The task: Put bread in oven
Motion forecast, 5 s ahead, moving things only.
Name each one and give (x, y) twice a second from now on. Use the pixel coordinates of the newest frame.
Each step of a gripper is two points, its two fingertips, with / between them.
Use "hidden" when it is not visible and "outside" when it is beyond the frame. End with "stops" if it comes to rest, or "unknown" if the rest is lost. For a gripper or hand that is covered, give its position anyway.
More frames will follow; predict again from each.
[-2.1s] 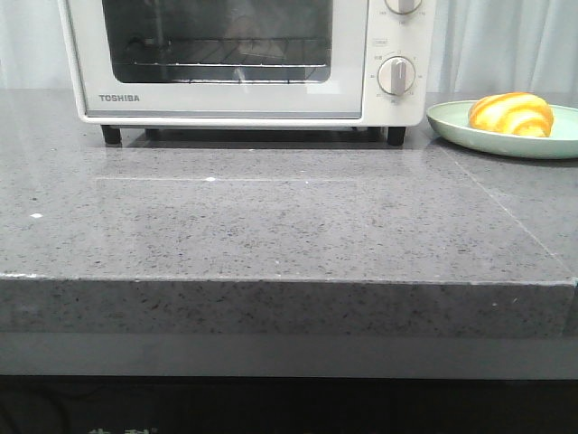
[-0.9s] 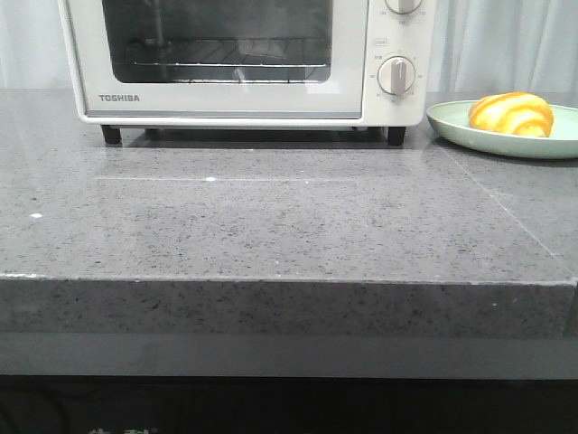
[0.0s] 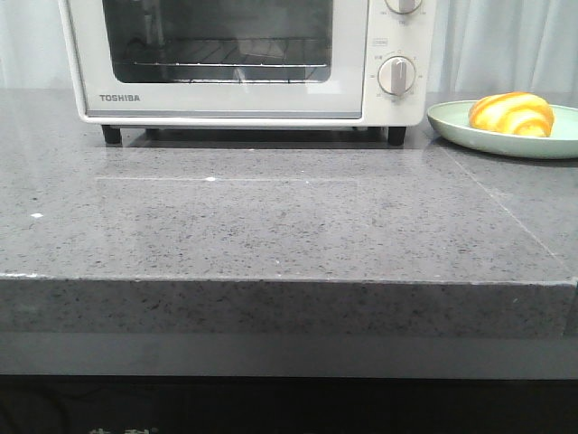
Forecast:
toaster oven glass door: (218, 54) (218, 54) (218, 54) (218, 54) (218, 54) (218, 54) (217, 55) (212, 67) (196, 113) (203, 141) (204, 147)

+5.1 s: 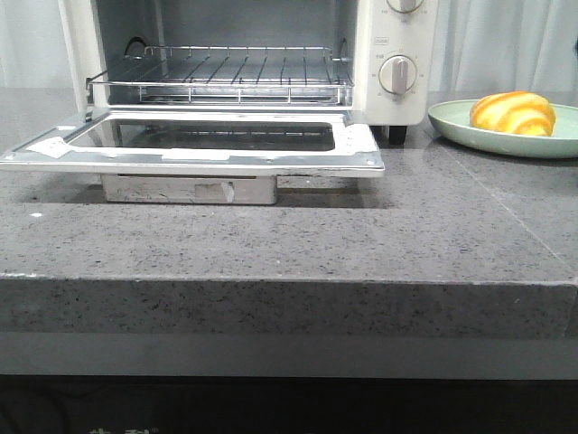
yellow croissant bread: (512, 116) (512, 116) (512, 115) (520, 100) (547, 46) (498, 25) (373, 29) (249, 33) (252, 38) (262, 42) (266, 46)
robot's right gripper: outside (498, 107)/(556, 113) (497, 127)/(538, 131) (504, 106)/(542, 110) (576, 53)/outside (488, 33)/(538, 42) (292, 21)/(342, 19) (236, 38)/(275, 27) (236, 34)/(272, 22) (246, 51)/(290, 34) (253, 17)/(312, 2)

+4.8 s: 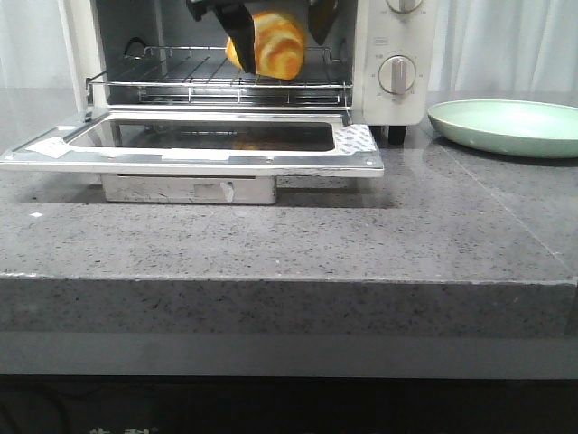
robot's right gripper: (246, 51)/(300, 32) outside outside outside outside outside outside outside outside outside outside

